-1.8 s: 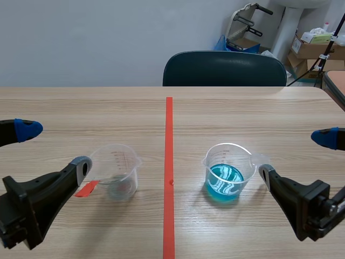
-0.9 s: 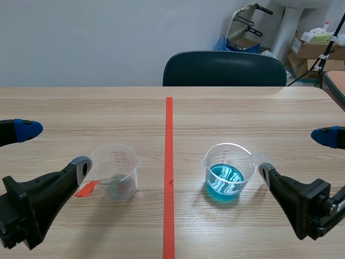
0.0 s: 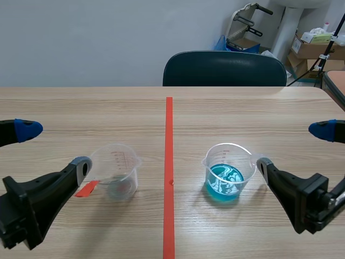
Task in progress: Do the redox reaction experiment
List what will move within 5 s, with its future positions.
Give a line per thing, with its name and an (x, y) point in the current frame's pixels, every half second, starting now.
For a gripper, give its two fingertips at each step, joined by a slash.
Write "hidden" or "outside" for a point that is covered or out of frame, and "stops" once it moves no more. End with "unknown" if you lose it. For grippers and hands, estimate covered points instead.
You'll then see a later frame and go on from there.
metal strip with red tape tab: (105, 183) (105, 183) (105, 183) (105, 183) (105, 183) (104, 180) (104, 173) (102, 153) (98, 124) (94, 95) (93, 88)
robot's left gripper: (38, 131)/(82, 158) (1, 164)/(44, 200) outside outside/(1, 246) outside outside outside outside outside stops
robot's right gripper: (268, 160)/(317, 130) (230, 150)/(274, 109) (170, 181)/(192, 120) (116, 218)/(123, 144) (86, 199)/(94, 129) (84, 184)/(90, 137) (84, 160)/(84, 159) (87, 151)/(87, 150) (82, 106)/(83, 105) (68, 31)/(68, 30) (65, 16)/(66, 15)

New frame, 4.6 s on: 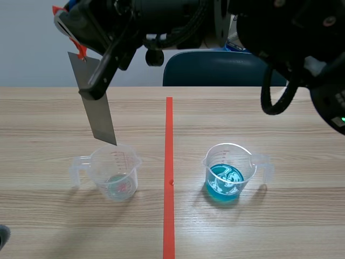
metal strip with red tape tab: (93, 89) (93, 88) (93, 87) (93, 87) (93, 87) (93, 87) (93, 87) (93, 87) (93, 87) (93, 87) (118, 87)

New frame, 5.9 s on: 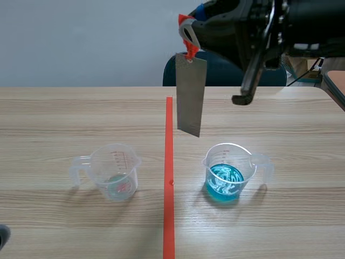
metal strip with red tape tab: (190, 87) (223, 108) (238, 100) (242, 99) stops
robot's right gripper: (186, 26)/(186, 25) (224, 52)/(225, 51) (243, 38)/(243, 37) (247, 39)/(247, 38) stops

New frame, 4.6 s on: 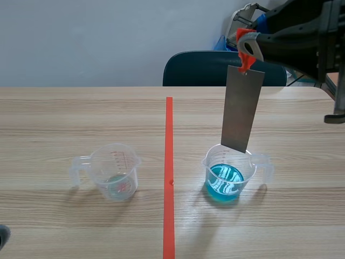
robot's left gripper: outside outside outside (34, 160)/(35, 161) (114, 137)/(114, 137) (170, 138)/(170, 138) (203, 140)/(203, 140) (202, 146)/(202, 146) (182, 148)/(182, 148) (135, 165)/(136, 166) (94, 188)/(125, 227)

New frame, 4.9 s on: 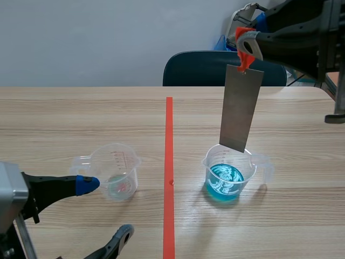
metal strip with red tape tab: (240, 100) (240, 100) (240, 100) (240, 100) (240, 100) (240, 100) (240, 100) (240, 100) (240, 100) (240, 100) (235, 107)
robot's left gripper: (96, 187)/(124, 223) (93, 186)/(127, 229) (92, 184)/(128, 229) (92, 183)/(128, 228) stops
robot's right gripper: (246, 38)/(247, 37) (246, 38)/(247, 37) (246, 38)/(247, 37) (246, 38)/(247, 37) (246, 38)/(247, 37) (246, 38)/(247, 37) (246, 38)/(247, 37) (246, 38)/(247, 37) (246, 38)/(247, 37) (246, 38)/(247, 37) (239, 46)/(239, 46)

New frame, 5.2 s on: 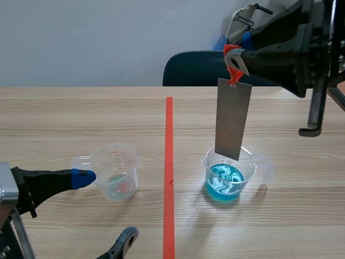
metal strip with red tape tab: (232, 112) (237, 129) (237, 145) (238, 150) stops
robot's right gripper: (234, 55)/(234, 54) (238, 81)/(239, 80) (244, 104)/(245, 104) (245, 118)/(246, 117) stops

